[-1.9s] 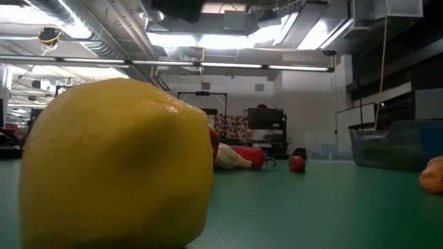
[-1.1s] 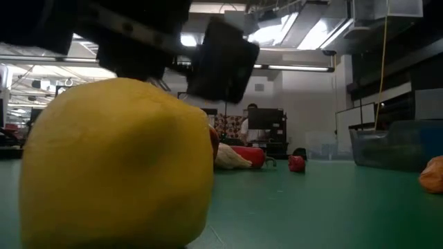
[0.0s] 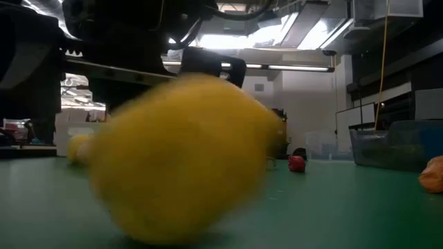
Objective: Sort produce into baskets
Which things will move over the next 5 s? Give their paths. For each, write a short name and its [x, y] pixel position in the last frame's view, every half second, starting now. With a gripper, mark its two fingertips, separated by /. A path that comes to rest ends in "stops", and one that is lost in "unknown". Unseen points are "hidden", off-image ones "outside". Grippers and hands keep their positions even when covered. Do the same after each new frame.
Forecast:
yellow lemon with green stem: [181, 159] [206, 169] [220, 175] [220, 175] [228, 170] [240, 164] [246, 162] [252, 150] [232, 104] [159, 84] [119, 99]
red-yellow apple: hidden hidden [180, 142] [180, 142] [178, 142] [173, 142] [165, 142] [151, 141] [132, 140] [124, 141] [128, 141]
white garlic bulb: [94, 153] [94, 153] [94, 153] [94, 153] [94, 153] [91, 153] [87, 153] [81, 153] stops
yellow lemon: hidden hidden [129, 151] [129, 151] [129, 151] [125, 151] [119, 151] [115, 150] hidden hidden hidden
robot's left gripper: [178, 113]/[37, 98] [268, 94]/[178, 77] [240, 37]/outside outside [297, 96]/[295, 101] [276, 139]/[287, 154] [272, 163]/[280, 174] [291, 128]/[303, 129] [250, 79]/[259, 78] [150, 78]/[163, 80] [110, 107]/[125, 109]
robot's right gripper: outside outside outside outside/[319, 6] outside/[316, 3] outside outside outside outside outside outside

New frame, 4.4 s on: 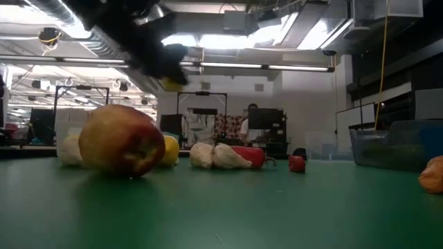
yellow lemon with green stem: [172, 79] [122, 98] hidden hidden hidden hidden hidden hidden hidden hidden hidden
yellow lemon: [80, 149] [80, 149] [80, 149] [80, 149] [80, 149] hidden hidden hidden hidden [202, 1] hidden
white garlic bulb: [78, 153] [78, 153] [78, 153] [78, 153] [78, 153] [76, 153] [75, 151] [75, 147] hidden [197, 11] hidden
yellow lemon: hidden hidden hidden hidden hidden hidden hidden hidden [169, 151] [200, 150] [196, 152]
robot's left gripper: [172, 82]/[182, 84] [118, 99]/[132, 102] [109, 119]/[127, 120] [141, 104]/[153, 96] [108, 110]/[119, 100] [82, 148]/[101, 147] [83, 157]/[102, 157] [101, 143]/[115, 143] [146, 106]/[160, 106] outside outside

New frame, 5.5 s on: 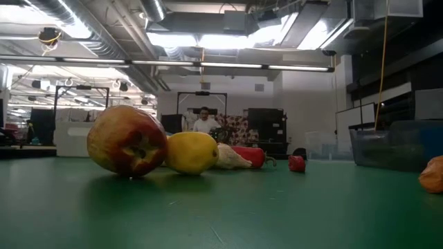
yellow lemon: hidden [212, 4] [208, 10] [210, 6] [212, 2] [212, 3] [213, 7] [191, 19] [169, 30] [147, 42] [135, 71]
white garlic bulb: hidden [199, 28] [191, 36] [194, 30] [197, 24] [198, 25] [196, 55] hidden hidden hidden hidden
robot's left gripper: outside [225, 10]/[226, 7] [222, 17]/[223, 16] [221, 14]/[223, 12] [224, 5]/[227, 2] [224, 2]/outside [222, 9]/[222, 8] [192, 38]/[191, 38] [133, 27]/[130, 15] [108, 33]/[118, 25] [103, 29]/[111, 16]
robot's right gripper: outside outside/[255, 15] outside/[248, 20] outside/[233, 26] outside/[226, 23] outside/[223, 19] [205, 1]/[223, 21] [211, 8]/[230, 26] [181, 27]/[198, 42] [145, 34]/[155, 52] [123, 65]/[134, 79]

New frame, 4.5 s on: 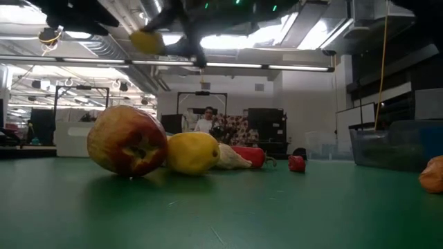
yellow lemon: [147, 42] [135, 71] [126, 94] hidden hidden hidden hidden hidden hidden hidden hidden
robot's left gripper: [108, 33]/[118, 25] [103, 29]/[111, 16] [102, 28]/[109, 15] [102, 28]/[110, 14] [101, 31]/[109, 18] [103, 59]/[110, 48] [129, 67]/[127, 46] [134, 53]/[129, 25] [135, 52]/[130, 24] [134, 52]/[130, 25] [132, 58]/[127, 34]
robot's right gripper: [145, 34]/[155, 52] [123, 65]/[134, 79] [124, 88]/[136, 99] [121, 77]/[136, 92] [125, 88]/[141, 101] [208, 58]/[216, 67] outside/[205, 3] outside outside/[313, 7] [243, 55]/[250, 71] [169, 88]/[178, 98]

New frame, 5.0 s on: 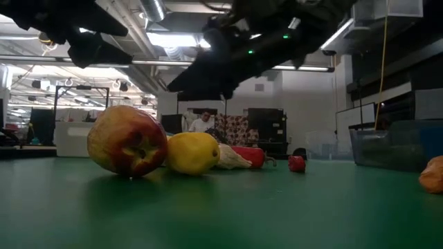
yellow lemon: [164, 151] [164, 151] [164, 151] [166, 130] [171, 66] [174, 18] hidden hidden hidden hidden hidden
robot's left gripper: [132, 58]/[127, 34] [128, 67]/[123, 46] [127, 69]/[122, 48] [127, 69]/[123, 47] [130, 47]/[132, 26] [133, 4]/outside outside outside outside outside outside
robot's right gripper: [169, 88]/[178, 98] [155, 134]/[166, 136] [162, 154]/[173, 156] [164, 150]/[172, 153] [160, 63]/[167, 73] outside/[167, 9] outside stops

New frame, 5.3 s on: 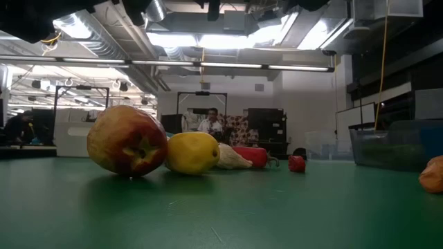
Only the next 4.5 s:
yellow lemon: hidden hidden hidden hidden [140, 41] [118, 84] hidden hidden hidden hidden
robot's left gripper: outside outside outside outside [133, 46]/[144, 42] [110, 81]/[124, 81] [108, 114]/[127, 112] [145, 102]/[155, 95] stops
robot's right gripper: outside outside outside outside/[169, 22] [177, 46]/[187, 69] [179, 44]/[187, 69] [179, 33]/[185, 63] [182, 77]/[199, 94] [174, 143]/[199, 145] [182, 152]/[198, 153]

